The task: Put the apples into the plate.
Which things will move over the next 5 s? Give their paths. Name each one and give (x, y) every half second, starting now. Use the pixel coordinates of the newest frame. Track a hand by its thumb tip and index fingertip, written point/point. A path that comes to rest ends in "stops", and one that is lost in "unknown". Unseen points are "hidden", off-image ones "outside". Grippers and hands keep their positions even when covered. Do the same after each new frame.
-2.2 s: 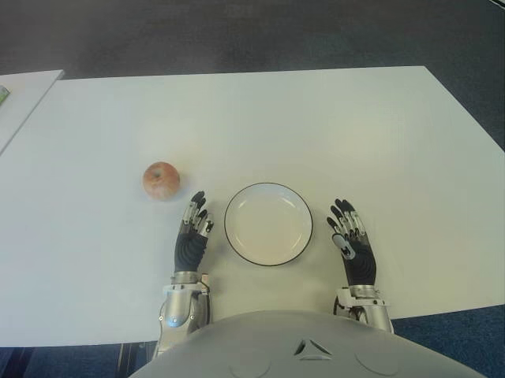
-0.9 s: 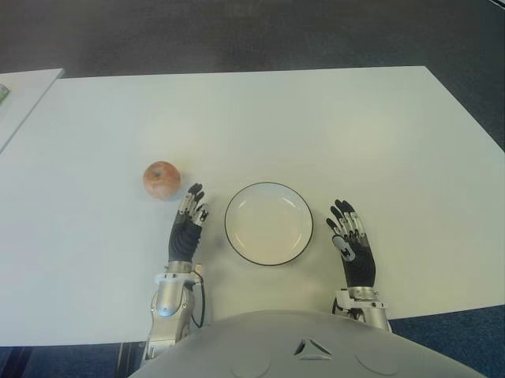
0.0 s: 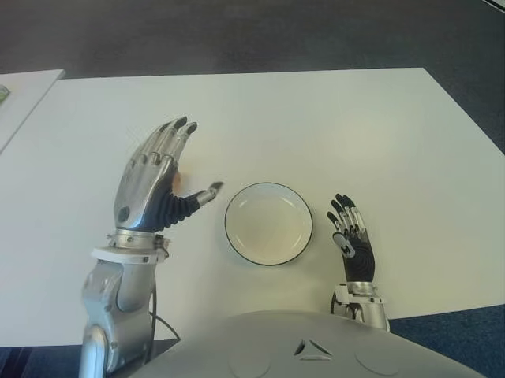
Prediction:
left robot hand: (222, 183)/(195, 124) (213, 165)/(190, 94) (205, 169)/(185, 107) (197, 172)/(180, 119) (190, 178)/(175, 131) (184, 185)/(171, 142) (180, 191)/(166, 150) (178, 194)/(163, 155) (180, 192)/(163, 154) (182, 189)/(163, 152) (183, 186)/(163, 149)
right robot hand: (335, 234)/(344, 195) (334, 228)/(342, 189) (345, 227)/(353, 189) (356, 226)/(363, 190) (363, 225)/(370, 189) (367, 223)/(374, 187) (370, 222)/(376, 186) (372, 222)/(379, 186) (378, 222)/(384, 185) (382, 222)/(388, 186) (387, 222)/(392, 187)

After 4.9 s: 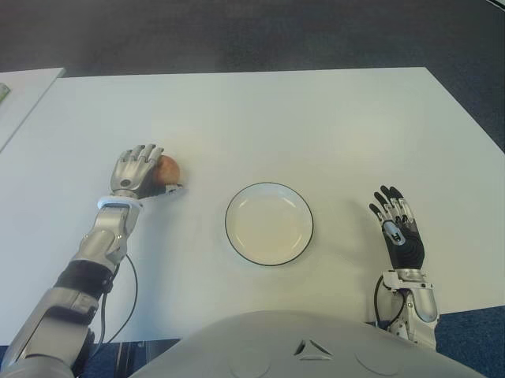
red apple: (162, 172) (160, 169) (159, 166) (157, 165) (157, 165) (157, 166) (158, 167) (159, 167) (162, 169) (163, 165) (164, 144)
left robot hand: (183, 187)/(163, 150) (182, 182)/(161, 147) (181, 178)/(159, 145) (180, 175)/(157, 144) (179, 174)/(155, 145) (180, 174)/(154, 146) (181, 175)/(155, 147) (182, 174)/(155, 148) (186, 175)/(158, 150) (186, 173)/(159, 145) (189, 158)/(161, 121)
right robot hand: (386, 222)/(391, 187) (392, 222)/(395, 188) (397, 221)/(398, 188) (402, 221)/(401, 188) (406, 219)/(404, 185) (409, 218)/(405, 183) (410, 217)/(406, 183) (410, 217)/(406, 182) (408, 217)/(407, 182) stops

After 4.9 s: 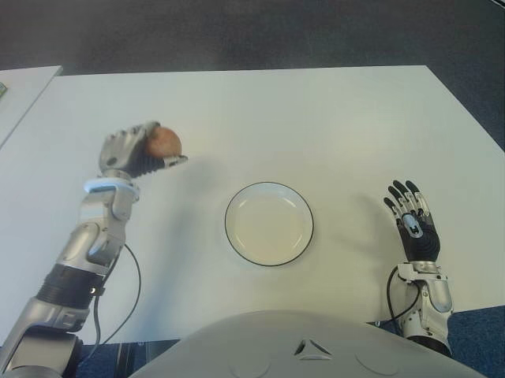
red apple: (162, 146) (172, 137) (183, 127) (211, 135) (267, 160) (288, 171) (306, 183) (300, 187) (293, 190) (280, 206) (277, 209)
left robot hand: (187, 158)/(159, 124) (198, 155)/(171, 112) (210, 151)/(184, 100) (238, 161)/(216, 107) (287, 188)/(275, 132) (305, 202)/(299, 143) (321, 217)/(317, 157) (316, 218)/(311, 161) (308, 219)/(303, 165) (294, 232)/(290, 183) (292, 235)/(285, 186)
right robot hand: (406, 215)/(407, 181) (405, 215)/(405, 181) (404, 215)/(404, 182) (399, 217)/(398, 183) (399, 217)/(397, 183) (398, 219)/(395, 184) (395, 224)/(393, 189) stops

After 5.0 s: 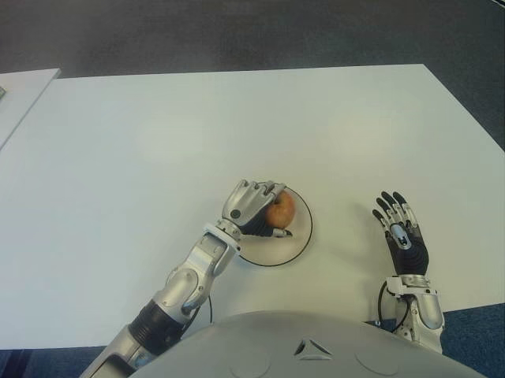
red apple: (277, 209) (273, 214) (273, 214) (273, 214) (273, 217) (274, 220) (272, 223) (265, 228) stops
left robot hand: (292, 235)/(285, 186) (288, 238)/(281, 190) (288, 239)/(282, 190) (289, 238)/(281, 190) (290, 241)/(280, 192) (292, 242)/(285, 190) (294, 241)/(287, 187) (296, 237)/(285, 183) (293, 231)/(279, 178) (273, 215)/(248, 171) (231, 190)/(197, 164)
right robot hand: (394, 225)/(394, 192) (393, 225)/(393, 192) (391, 225)/(392, 191) (390, 224)/(392, 190) (389, 223)/(391, 190) (390, 221)/(391, 188) (389, 220)/(390, 187) (388, 220)/(390, 187) (387, 220)/(389, 186) (387, 218)/(390, 185) (383, 216)/(389, 182)

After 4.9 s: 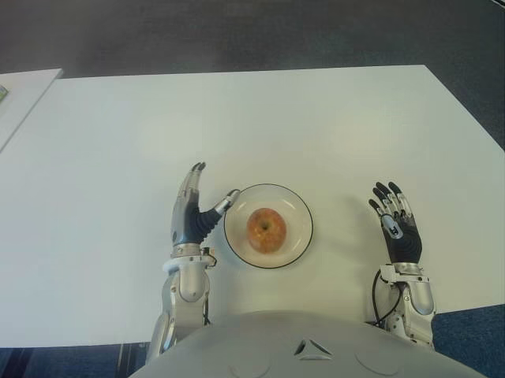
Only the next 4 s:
left robot hand: (239, 191)/(204, 163) (199, 187)/(171, 170) (203, 212)/(182, 187) (213, 224)/(200, 196) (222, 231)/(212, 203) (223, 235)/(213, 210) (225, 239)/(214, 217) (224, 236)/(214, 213) (224, 233)/(213, 210)
right robot hand: (384, 217)/(390, 183) (380, 214)/(387, 180) (380, 214)/(386, 179) (364, 222)/(367, 188) (352, 230)/(350, 194) (349, 231)/(342, 194) (347, 233)/(334, 194) (344, 231)/(332, 192) (341, 230)/(330, 190)

